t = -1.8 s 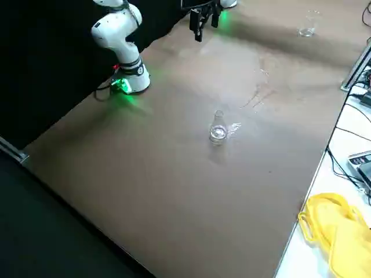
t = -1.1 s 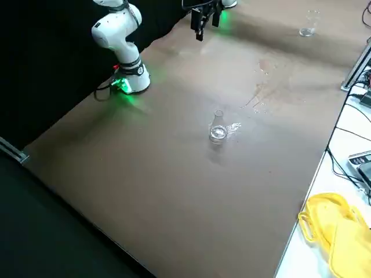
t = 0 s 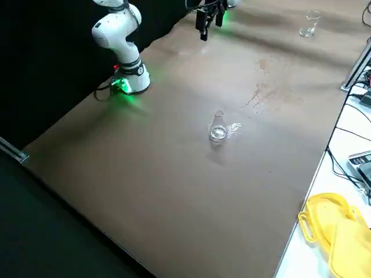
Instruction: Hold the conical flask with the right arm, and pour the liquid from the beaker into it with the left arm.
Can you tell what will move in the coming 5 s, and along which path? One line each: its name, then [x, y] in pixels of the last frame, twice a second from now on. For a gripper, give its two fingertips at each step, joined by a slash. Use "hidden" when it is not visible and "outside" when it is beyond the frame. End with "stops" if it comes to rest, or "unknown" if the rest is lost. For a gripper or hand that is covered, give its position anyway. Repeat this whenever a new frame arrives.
left gripper: [205, 40]/[219, 26] [210, 38]/[224, 22] [216, 50]/[229, 33] [221, 64]/[231, 47] [225, 76]/[231, 60] [224, 86]/[229, 72] [224, 96]/[223, 82] [223, 105]/[216, 91] [222, 113]/[210, 100] [223, 115]/[209, 104] [224, 117]/[209, 107]
right gripper: outside outside [316, 9]/[331, 12] [312, 12]/[328, 14] [307, 16]/[323, 19] [304, 20]/[321, 23] [303, 22]/[321, 25] [303, 24]/[321, 27] [303, 26]/[321, 29] stops

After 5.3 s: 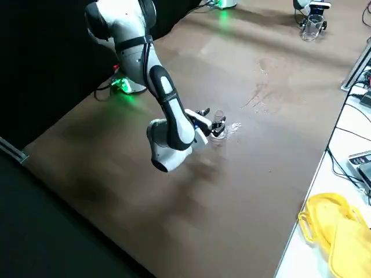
glass conical flask: [218, 128] [219, 127] [219, 126] [221, 124] [234, 118] [255, 104] [273, 79] [280, 67] [280, 63] [280, 60] [280, 59]
clear glass beaker: [312, 28] [317, 23] [322, 18] [326, 13] [323, 13] [315, 18] [308, 23] [304, 26] [302, 27] [300, 27] [299, 28]
left gripper: [224, 119]/[209, 109] [225, 117]/[212, 109] [225, 115]/[215, 109] [226, 112]/[219, 108] [240, 104]/[232, 100] [264, 91]/[256, 87] [282, 67]/[275, 64] [289, 55]/[282, 51] [289, 52]/[281, 48] [289, 49]/[281, 45] [289, 48]/[281, 44]
right gripper: [303, 28]/[320, 31] [308, 23]/[325, 26] [312, 19]/[330, 21] [316, 15]/[335, 16] [313, 14]/[332, 17] [304, 18]/[323, 23] [297, 23]/[316, 28] [294, 26]/[312, 31] [292, 27]/[310, 31] [291, 28]/[309, 32] [289, 29]/[307, 32]

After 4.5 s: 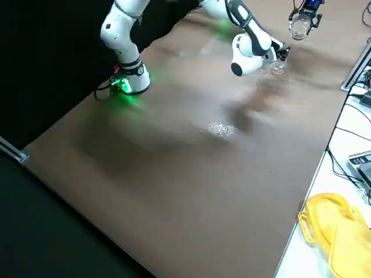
clear glass beaker: [300, 27] [299, 28] [297, 29] [295, 30] [295, 30] [294, 30] [294, 29] stops

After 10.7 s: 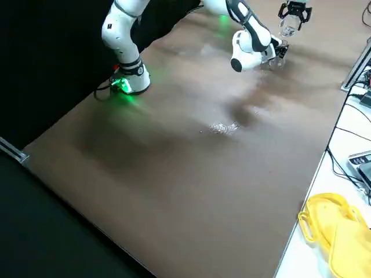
glass conical flask: [279, 57] [278, 66] [278, 74] [274, 85] [253, 106] [234, 125] [230, 126] [227, 127] stops
clear glass beaker: [290, 25] [302, 17] [315, 8] [324, 4] [317, 15] [311, 26] [313, 24] stops
left gripper: [288, 46]/[281, 42] [288, 54]/[281, 50] [287, 62]/[281, 58] [283, 73]/[276, 68] [261, 93]/[254, 88] [241, 112]/[233, 107] [237, 115]/[229, 110] [233, 119]/[225, 112] [240, 112]/[231, 105] [247, 106]/[238, 96] [254, 99]/[244, 88]
right gripper: [282, 24]/[299, 30] outside outside outside outside [303, 23]/[321, 25] [304, 21]/[321, 24] stops

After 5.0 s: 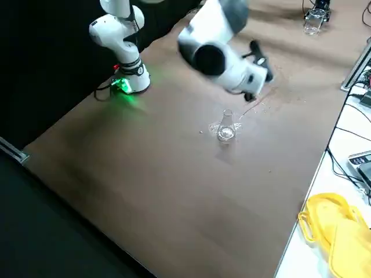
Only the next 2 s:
left gripper: [254, 99]/[244, 88] [253, 84]/[248, 71] [252, 69]/[252, 54] [250, 55]/[255, 38] [232, 51]/[243, 33]

